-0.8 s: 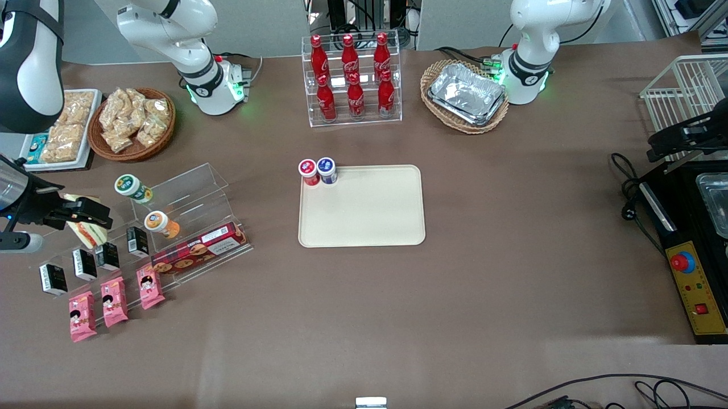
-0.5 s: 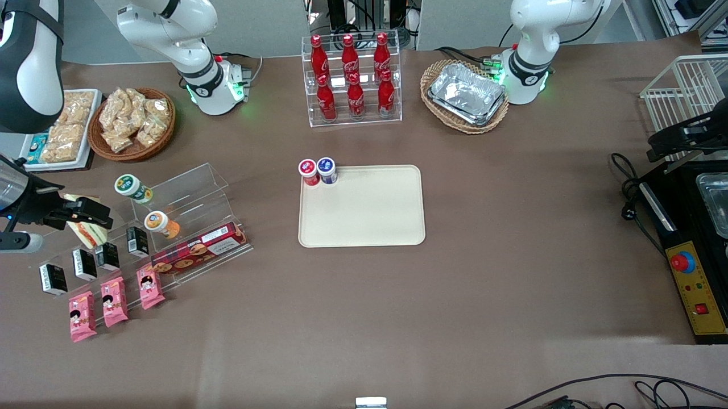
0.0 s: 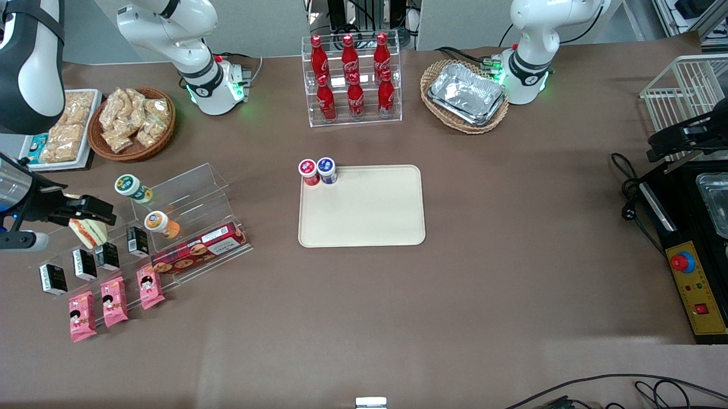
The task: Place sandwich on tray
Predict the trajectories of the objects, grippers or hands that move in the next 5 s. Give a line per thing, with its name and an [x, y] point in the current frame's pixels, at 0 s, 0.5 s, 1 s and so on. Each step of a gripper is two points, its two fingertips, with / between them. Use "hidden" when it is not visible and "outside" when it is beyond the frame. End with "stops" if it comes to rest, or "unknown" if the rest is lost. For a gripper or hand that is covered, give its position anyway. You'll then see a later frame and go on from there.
wrapped triangular sandwich: [83, 219] [83, 219] [83, 219] [83, 219] [83, 219] [83, 219] [83, 220] [84, 220] [84, 221] [84, 224] [63, 229]
gripper: [71, 222]/[113, 221] [47, 207]/[90, 209] outside/[35, 188] [2, 188]/[43, 189] [33, 190]/[71, 185] [40, 204]/[77, 192] [44, 213]/[80, 200] [57, 217]/[91, 206] [66, 215]/[95, 205] [72, 216]/[87, 211] [50, 221]/[65, 215]

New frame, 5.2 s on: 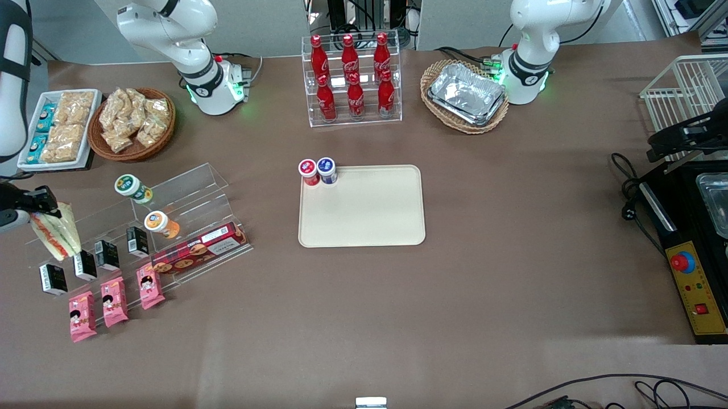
wrapped triangular sandwich: [56, 231] [111, 258] [189, 267] [275, 262] [335, 241] [347, 239] [362, 228] [365, 221] stops
gripper: [43, 222]/[59, 215] [91, 250]/[106, 240] [167, 263]/[178, 250] [248, 264]/[255, 250] [324, 241]/[326, 227] [339, 240]/[341, 227] [355, 232]/[355, 219] [359, 225]/[359, 211] [356, 235]/[360, 207] [313, 253]/[329, 222] [240, 252]/[270, 225]

